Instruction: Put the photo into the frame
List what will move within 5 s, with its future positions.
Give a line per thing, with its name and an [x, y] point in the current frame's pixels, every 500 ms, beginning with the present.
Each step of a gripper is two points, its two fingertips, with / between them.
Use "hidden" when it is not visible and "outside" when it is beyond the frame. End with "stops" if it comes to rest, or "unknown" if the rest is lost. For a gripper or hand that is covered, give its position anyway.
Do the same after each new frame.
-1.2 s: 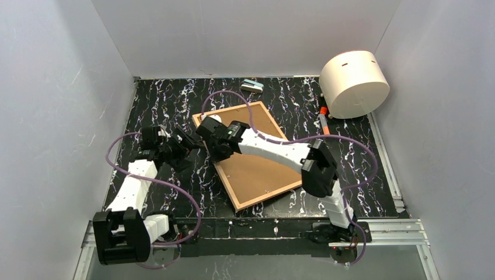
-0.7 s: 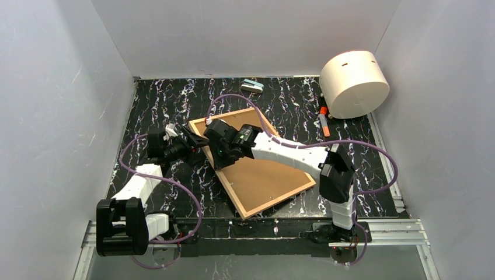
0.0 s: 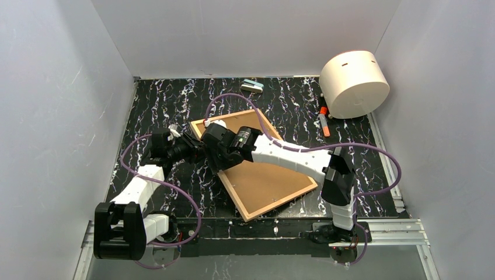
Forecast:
wooden picture frame with photo: [252, 159] [249, 156] [247, 153] [244, 149] [242, 145] [237, 136] [241, 128] [248, 133] [234, 150] [231, 148] [233, 145]
robot's left gripper: [211, 150]/[213, 146] [210, 147]/[212, 143] [209, 142]/[210, 138] [203, 133]/[210, 115] [192, 126]/[202, 107] [171, 110]/[185, 89] [177, 136]/[190, 117] [182, 158]/[196, 140] [178, 134]/[193, 119] [180, 121]/[196, 109] [182, 117]/[195, 105]
robot's right gripper: [214, 171]/[226, 166] [211, 179]/[225, 167] [222, 166]/[226, 162] [216, 157]/[221, 153] [219, 152]/[223, 147] [222, 127]/[227, 123] [248, 100]/[253, 99] [277, 112]/[281, 113] [265, 136]/[267, 137] [261, 127]/[263, 128] [262, 117]/[268, 120]

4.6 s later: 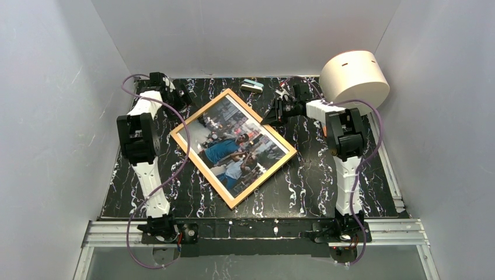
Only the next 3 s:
robot's left gripper: [183, 117]/[197, 106] [183, 116]/[196, 105] [185, 123]/[198, 112] [187, 134]/[199, 122] [184, 148]/[196, 136] [167, 152]/[185, 138] [156, 121]/[177, 108]
robot's right gripper: [262, 123]/[264, 125] [264, 112]/[273, 116] [282, 135]/[297, 141] [281, 154]/[295, 163] [279, 128]/[293, 134] [291, 114]/[308, 119] [327, 107]/[347, 115]

